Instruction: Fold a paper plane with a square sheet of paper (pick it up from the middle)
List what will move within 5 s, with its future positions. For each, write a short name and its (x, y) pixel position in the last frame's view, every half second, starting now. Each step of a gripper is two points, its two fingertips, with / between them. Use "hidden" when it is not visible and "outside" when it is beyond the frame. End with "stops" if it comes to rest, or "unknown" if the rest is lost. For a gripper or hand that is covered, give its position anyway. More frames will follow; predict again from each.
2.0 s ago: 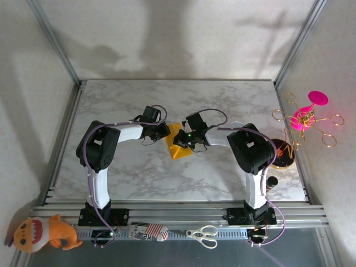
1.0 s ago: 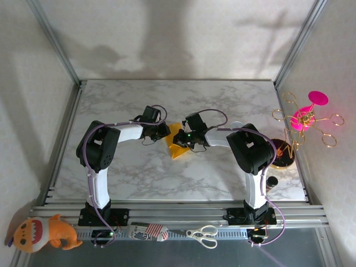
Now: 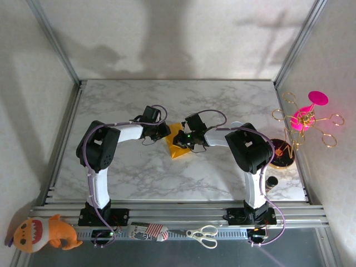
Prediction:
robot's left gripper: (168, 134)/(170, 133) (155, 128)/(158, 125) (166, 135)/(167, 134) (171, 142)/(171, 142) (170, 143)/(170, 143) (170, 142)/(170, 142) (170, 141)/(170, 141) (171, 141)/(171, 141) (171, 141)/(171, 141) (171, 141)/(173, 140) (176, 148)/(176, 148)
robot's right gripper: (173, 144)/(173, 145) (168, 142)/(173, 145) (173, 145)/(173, 145) (173, 145)/(173, 145) (173, 145)/(173, 145) (177, 139)/(177, 139) (180, 142)/(180, 142) (179, 140)/(179, 140) (179, 144)/(179, 144) stops

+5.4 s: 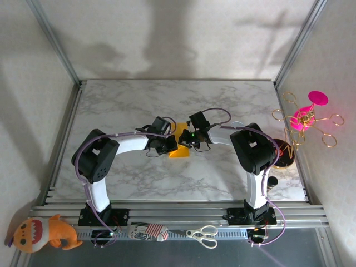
robot's left gripper: (176, 149)/(177, 149) (175, 151)/(176, 150) (171, 154)/(171, 154) (165, 154)/(165, 154) (175, 151)/(175, 151) (174, 154)/(174, 154) (165, 159)/(165, 159) (172, 150)/(172, 150) stops

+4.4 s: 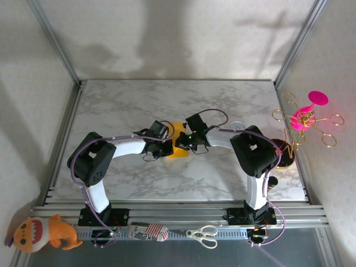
orange folded paper: (177, 140) (177, 140) (177, 140) (177, 140) (177, 140) (177, 141) (177, 140) (177, 140) (175, 135) (172, 122) (170, 120)
robot's left gripper: (172, 152)/(172, 152) (171, 152)/(171, 152) (171, 153)/(171, 153) (171, 149)/(174, 148) (173, 137)/(174, 136) (170, 140)/(170, 140) (169, 141)/(169, 141) (169, 140)/(169, 140) (156, 133)/(163, 128) (154, 132)/(162, 123) (164, 130)/(167, 123)
robot's right gripper: (176, 147)/(176, 147) (176, 148)/(176, 148) (184, 140)/(184, 140) (191, 130)/(192, 131) (186, 138)/(191, 142) (181, 141)/(185, 145) (179, 142)/(183, 145) (175, 141)/(178, 143) (175, 140)/(175, 141) (173, 121)/(173, 122) (170, 120)/(170, 120)

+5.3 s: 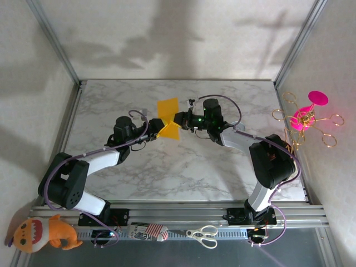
orange folded paper: (169, 118) (169, 116) (163, 121) (157, 127) (152, 132) (152, 132) (153, 132) (166, 135) (175, 137) stops
robot's left gripper: (165, 127)/(167, 124) (166, 124)/(166, 124) (149, 120)/(149, 120) (145, 130)/(146, 130) (154, 134)/(165, 133) (121, 132)/(135, 121) (117, 133)/(129, 120) (123, 137)/(135, 125) (143, 143)/(156, 133) (156, 149)/(168, 139) (164, 151)/(169, 146)
robot's right gripper: (171, 120)/(171, 120) (178, 117)/(182, 122) (195, 108)/(206, 115) (201, 109)/(213, 117) (202, 111)/(214, 119) (158, 128)/(168, 130) (147, 135)/(157, 137) (162, 145)/(172, 143) (170, 134)/(180, 135) (173, 137)/(181, 139) (175, 138)/(181, 140)

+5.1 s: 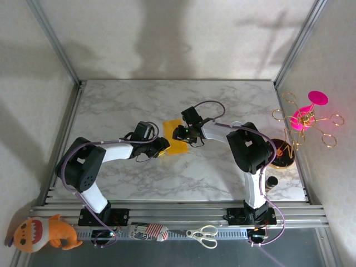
robot's left gripper: (165, 150)/(169, 147) (168, 150)/(170, 148) (167, 150)/(170, 148) (170, 149)/(173, 147) (167, 144)/(169, 142) (168, 141)/(168, 141) (168, 141)/(168, 141) (168, 140)/(168, 140) (168, 140)/(168, 140) (158, 137)/(162, 133) (166, 134)/(168, 133)
robot's right gripper: (175, 138)/(181, 140) (176, 138)/(181, 140) (176, 138)/(181, 140) (176, 138)/(181, 140) (176, 138)/(181, 140) (175, 137)/(184, 139) (178, 140)/(189, 134) (170, 152)/(177, 141) (172, 148)/(176, 142) (172, 153)/(172, 152) (168, 158)/(168, 157)

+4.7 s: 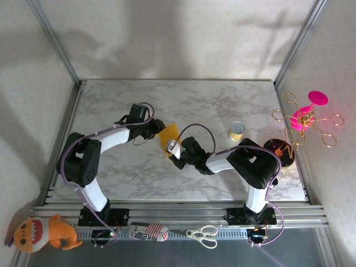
robot's left gripper: (161, 131)/(165, 128) (166, 137)/(167, 137) (167, 137)/(167, 137) (167, 137)/(167, 137) (167, 137)/(168, 137) (168, 136)/(168, 136) (168, 136)/(168, 136) (168, 136)/(168, 136) (168, 136)/(168, 136) (163, 136)/(165, 135) (164, 145)/(165, 143)
robot's right gripper: (169, 155)/(170, 155) (168, 158)/(168, 157) (169, 152)/(170, 152) (172, 148)/(172, 148) stops

